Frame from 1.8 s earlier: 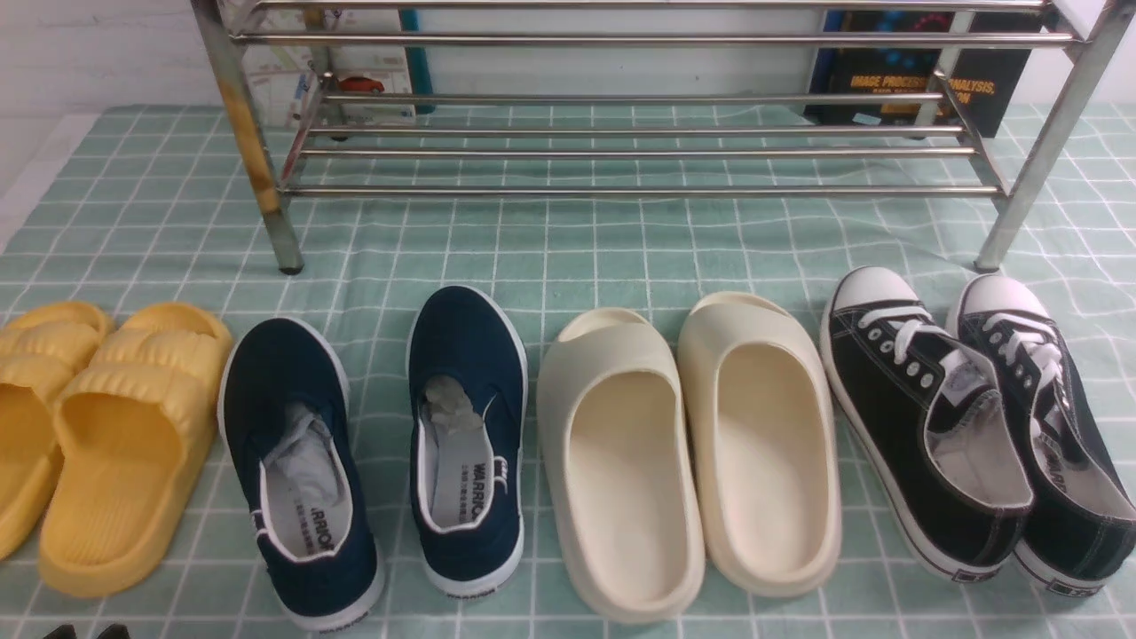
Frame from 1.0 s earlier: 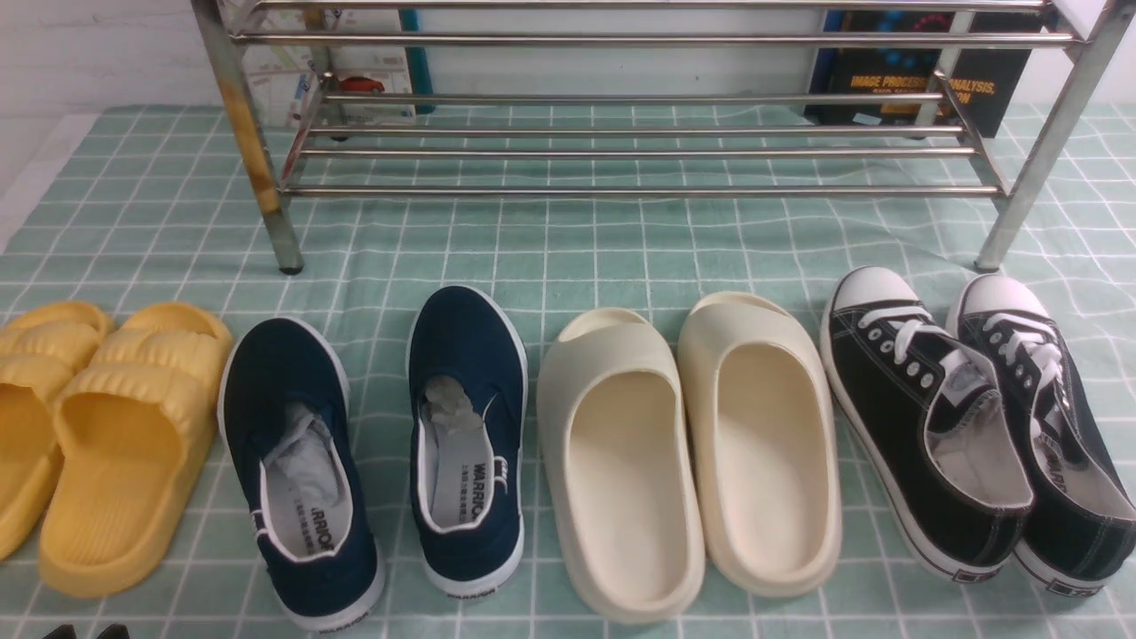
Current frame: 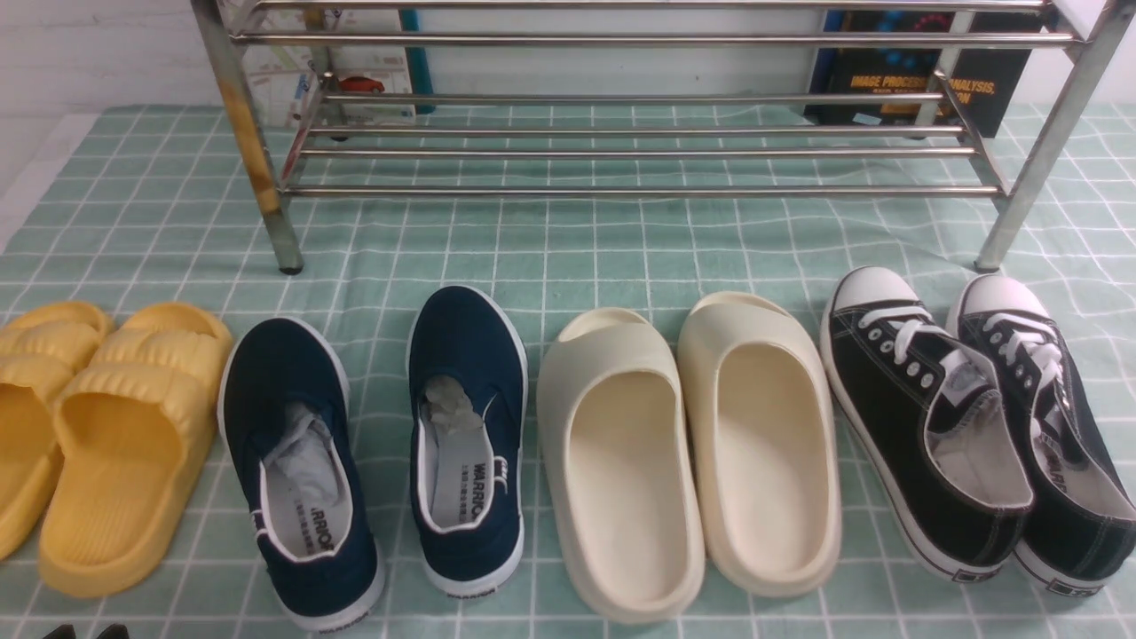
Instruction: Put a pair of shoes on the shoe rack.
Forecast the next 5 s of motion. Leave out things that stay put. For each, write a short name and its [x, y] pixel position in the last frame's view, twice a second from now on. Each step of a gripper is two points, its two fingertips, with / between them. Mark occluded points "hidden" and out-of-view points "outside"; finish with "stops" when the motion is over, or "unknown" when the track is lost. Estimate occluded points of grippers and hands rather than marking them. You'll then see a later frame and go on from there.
black lace-up sneaker: [923, 424] [923, 424] [923, 424] [923, 424] [925, 423] [920, 372] [876, 251] [837, 172] [847, 151] [834, 142] [825, 137]
robot's right gripper: outside outside outside [960, 450]/[1010, 430] [886, 480]/[925, 465] [909, 437]/[912, 436] [847, 297]/[850, 296] [794, 189]/[797, 188] [806, 169]/[809, 168] [786, 148]/[809, 142] [770, 104]/[844, 96]

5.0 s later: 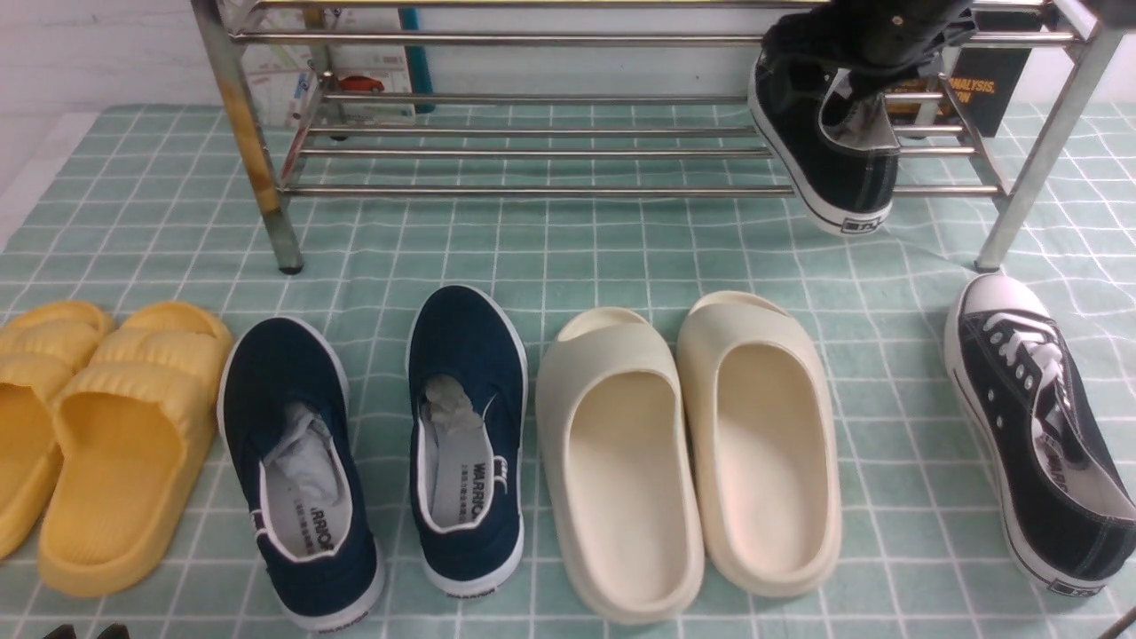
black lace-up sneaker: [1042, 435] [1042, 435] [1042, 435] [1029, 350] [1016, 264] [994, 198] [959, 162] [944, 151] [931, 142] stops
robot's right gripper: [770, 104]/[844, 96] [958, 141]/[1040, 122] [991, 439]/[1068, 434] [1006, 462]/[1014, 462] [1030, 303]/[1040, 301] [952, 208]/[960, 206] [926, 176]/[934, 174] [911, 154]/[918, 152] [879, 145]/[933, 133] [913, 86]/[970, 74] [989, 277]/[1016, 274]

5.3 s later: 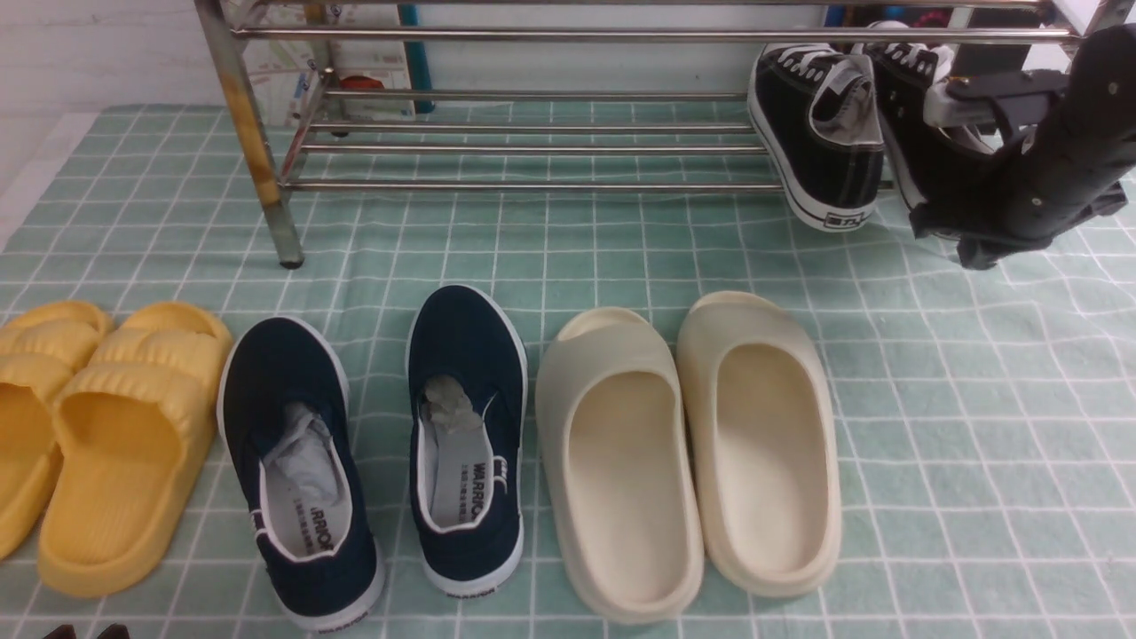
robot's right gripper: [958, 260]/[958, 260] [961, 234]/[962, 233] [915, 234]/[956, 225] outside outside outside outside outside stops

